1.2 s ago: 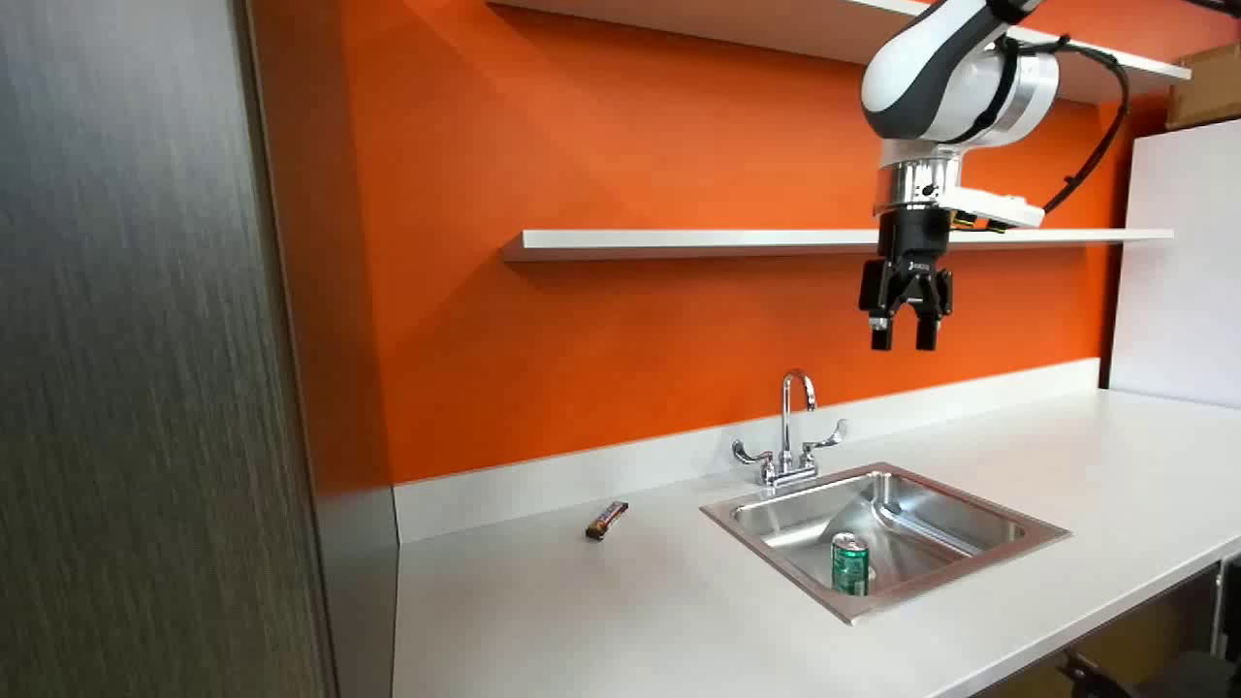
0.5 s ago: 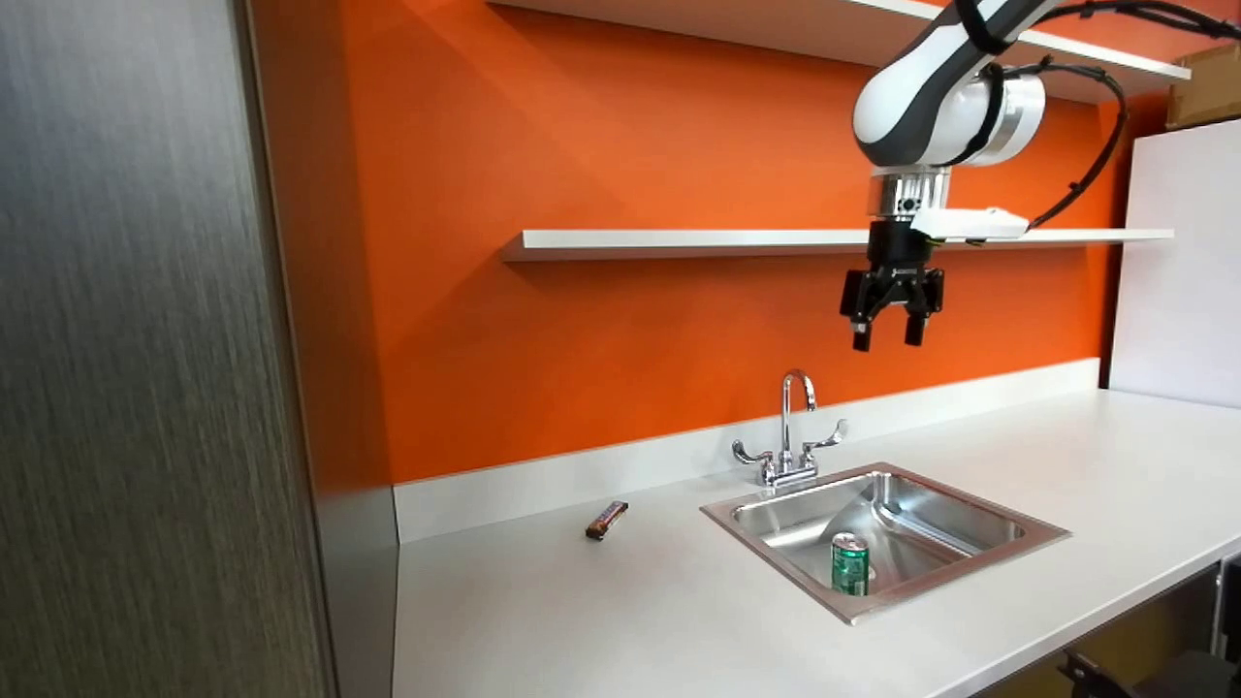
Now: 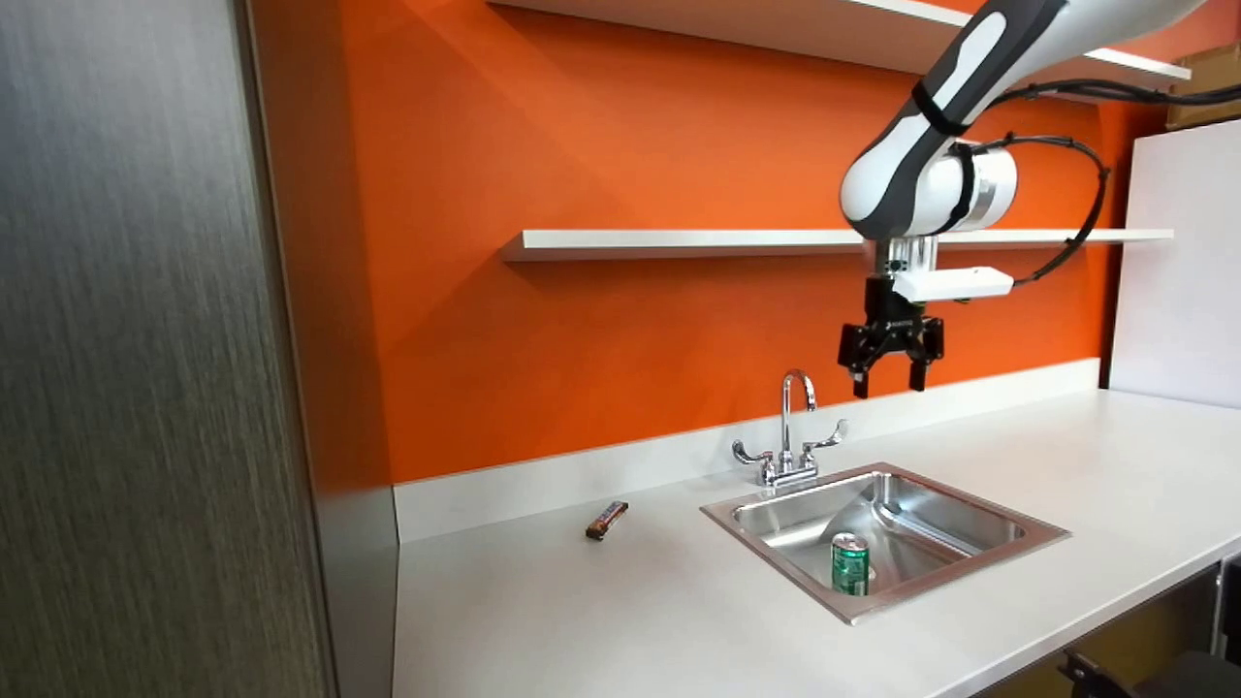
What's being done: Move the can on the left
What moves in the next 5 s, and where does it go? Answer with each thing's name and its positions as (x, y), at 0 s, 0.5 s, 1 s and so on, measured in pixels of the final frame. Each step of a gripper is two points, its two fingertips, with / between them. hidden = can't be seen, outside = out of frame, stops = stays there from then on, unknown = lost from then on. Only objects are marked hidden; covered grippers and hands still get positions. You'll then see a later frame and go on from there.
gripper: (913, 389)/(864, 397) (917, 435)/(866, 442) (911, 467)/(863, 476) (902, 497)/(856, 509) (888, 519)/(845, 532) (881, 530)/(839, 544) (878, 543)/(837, 559) (872, 548)/(833, 565) (865, 553)/(832, 569) (861, 556)/(835, 569) (852, 539)/(827, 550)

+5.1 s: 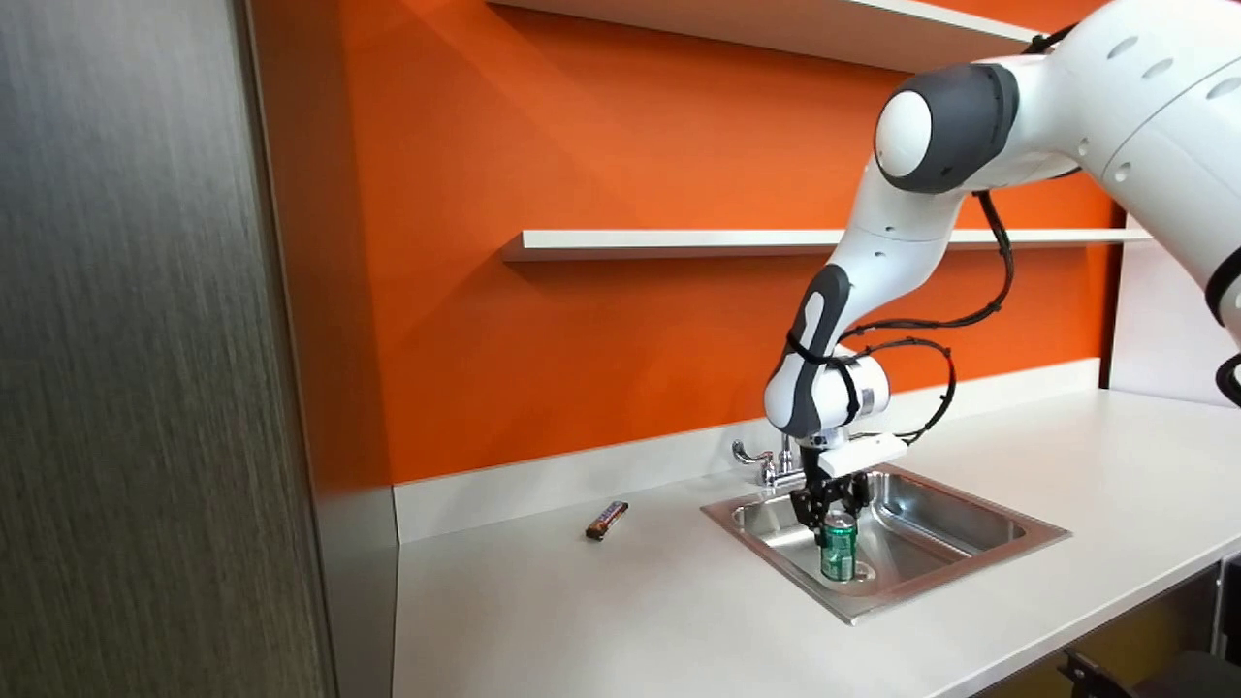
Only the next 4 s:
green soda can: (838, 547) (825, 529) (812, 511) (789, 515) (770, 544) (768, 558) stops
gripper: (850, 534)/(824, 545) (840, 510)/(814, 521) (827, 494)/(801, 505) (800, 496)/(776, 509) (775, 524)/(754, 541) (772, 540)/(754, 560) (773, 530)/(749, 559) (771, 490)/(742, 517) (790, 455)/(751, 474)

